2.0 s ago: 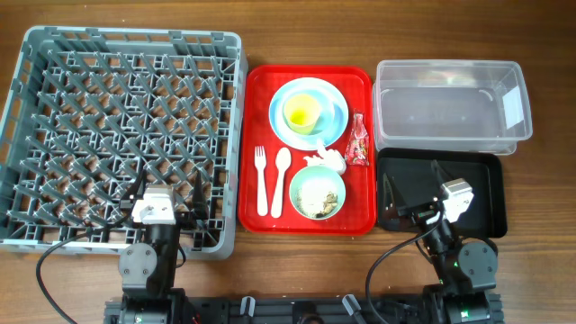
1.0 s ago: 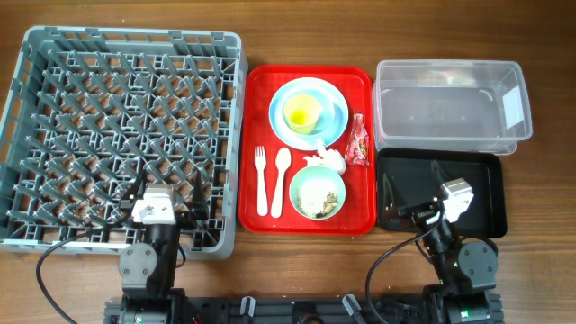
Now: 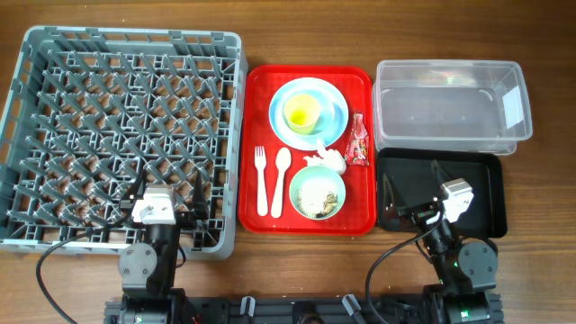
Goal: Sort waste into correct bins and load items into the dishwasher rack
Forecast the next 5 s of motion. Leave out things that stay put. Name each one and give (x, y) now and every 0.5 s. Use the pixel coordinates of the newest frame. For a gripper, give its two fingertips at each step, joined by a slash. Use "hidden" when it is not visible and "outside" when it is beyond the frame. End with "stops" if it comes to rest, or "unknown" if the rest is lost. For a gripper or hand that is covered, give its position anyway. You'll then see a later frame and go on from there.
robot's left gripper: (146, 171)/(196, 172) (146, 171)/(196, 172) (146, 170)/(196, 171) (141, 154)/(199, 165) (130, 153)/(203, 193) (199, 100)/(240, 128) (225, 129)/(246, 132) (217, 166)/(221, 165) (260, 195)/(260, 195) (270, 195)/(270, 195) (260, 181)/(268, 180)

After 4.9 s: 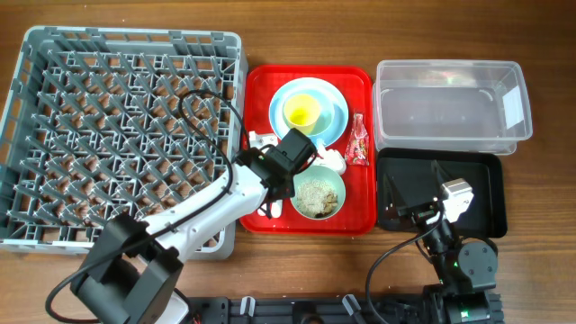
white plastic fork: (261, 181) (261, 181) (261, 181) (263, 180) (264, 180) hidden hidden hidden (214, 148) stops
robot's left gripper: (262, 184)/(269, 184) (258, 177)/(263, 177) (256, 177)/(263, 177) (259, 177)/(263, 177) (260, 178)/(262, 178) (250, 175)/(251, 175) (245, 143)/(245, 143) (217, 132)/(217, 132) (217, 142)/(217, 142) (214, 145)/(225, 146) (210, 138)/(223, 138)

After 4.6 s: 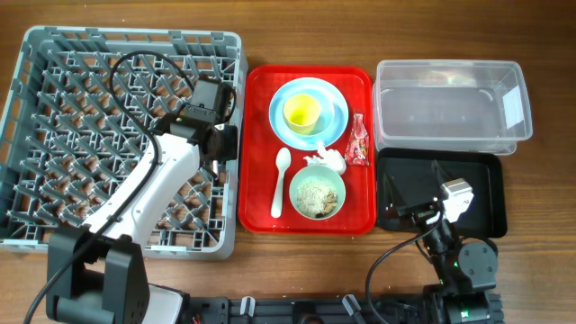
white plastic spoon: (280, 183) (280, 183) (280, 183) (280, 183) (280, 183) (280, 183) (280, 183) (280, 183) (274, 182) (269, 181) (266, 180)
robot's left gripper: (212, 145)/(224, 145) (205, 129)/(233, 130) (269, 148)/(270, 148) (275, 167)/(275, 167) (288, 185)/(288, 185) (281, 185)/(289, 186) (277, 184)/(285, 185) (278, 182)/(283, 182) (269, 180)/(274, 181) (268, 179)/(269, 179) (265, 178)/(266, 178)

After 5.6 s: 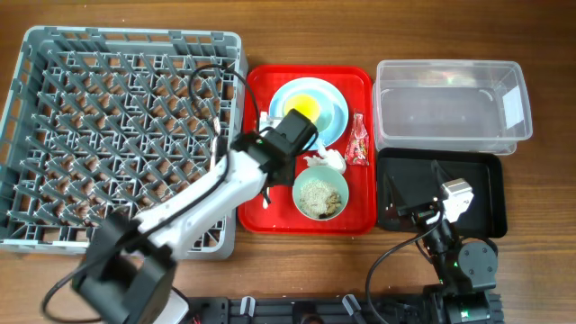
white plastic spoon: (267, 173) (229, 160) (218, 155) (218, 160) (219, 165) (220, 169) stops
robot's left gripper: (268, 168)/(268, 168) (223, 151)/(223, 151) (214, 153)/(214, 153) (217, 157)/(218, 157) (219, 159)/(220, 159) (215, 161)/(223, 161) (218, 157)/(221, 157) (166, 147)/(197, 135) (122, 164)/(168, 137) stops
robot's right gripper: (387, 175)/(431, 163) (387, 175)/(432, 163) (387, 175)/(431, 163) (387, 175)/(431, 163) (387, 175)/(432, 163) (387, 175)/(431, 163) (387, 175)/(431, 163) (387, 175)/(432, 163) (387, 175)/(431, 163) (388, 174)/(429, 164) (386, 189)/(429, 178)

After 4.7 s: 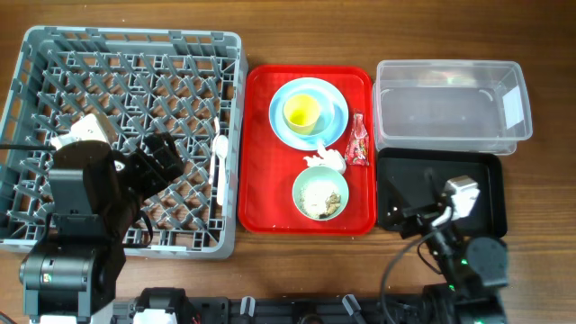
green bowl with food scraps: (320, 193) (320, 193) (320, 193) (320, 193) (320, 193) (320, 193) (320, 193) (319, 193) (299, 195) (287, 196) (287, 196)
robot's right gripper: (386, 180)/(426, 170) (382, 170)/(425, 163) (371, 166)/(376, 166) (353, 192)/(354, 192) (358, 176)/(358, 176) (301, 177)/(304, 177) (339, 182)/(339, 182) (357, 190)/(357, 190) (319, 191)/(319, 191) (321, 164)/(332, 161) (325, 170)/(340, 164)

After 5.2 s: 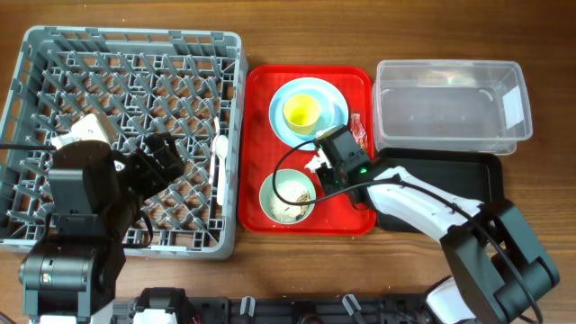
crumpled white napkin: (325, 161) hidden hidden (412, 124) hidden hidden (412, 126) stops
robot's right gripper: (329, 170)/(333, 168) (357, 107)/(358, 106) (417, 104)/(434, 105) (407, 107)/(438, 108) (354, 137)/(363, 136) (312, 170)/(352, 166) (343, 164)/(344, 164) (349, 152)/(349, 152) (350, 162)/(350, 162) (354, 149)/(355, 149) (355, 153)/(355, 152)

